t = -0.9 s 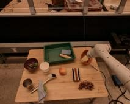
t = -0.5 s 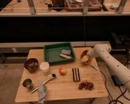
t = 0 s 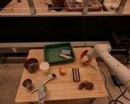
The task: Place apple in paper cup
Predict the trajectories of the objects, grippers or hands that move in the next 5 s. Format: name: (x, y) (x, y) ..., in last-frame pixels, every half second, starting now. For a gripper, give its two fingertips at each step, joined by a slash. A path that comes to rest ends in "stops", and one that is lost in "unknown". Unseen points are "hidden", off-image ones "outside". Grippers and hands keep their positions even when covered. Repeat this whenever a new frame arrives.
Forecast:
red-orange apple: (63, 71) (63, 71) (63, 71) (63, 71) (63, 71) (63, 71) (63, 71) (63, 71) (62, 72) (59, 71) (55, 67)
robot's right gripper: (89, 53)/(82, 61) (89, 53)/(82, 61) (89, 53)/(82, 61) (87, 53)/(81, 62) (86, 57)/(81, 68) (83, 58)/(78, 69) (71, 63)/(69, 74) (66, 66)/(64, 78) (64, 68)/(63, 77) (61, 71)/(61, 74) (57, 68)/(57, 71)

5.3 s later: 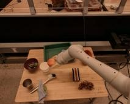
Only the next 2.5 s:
red-orange apple: (51, 62) (48, 63) (45, 64) (42, 65) (42, 66) (43, 66)
robot's right gripper: (53, 64)/(53, 66) (47, 64)/(48, 67) (45, 66)/(46, 69) (45, 62)/(45, 73) (44, 61)/(45, 73) (44, 60)/(44, 72)

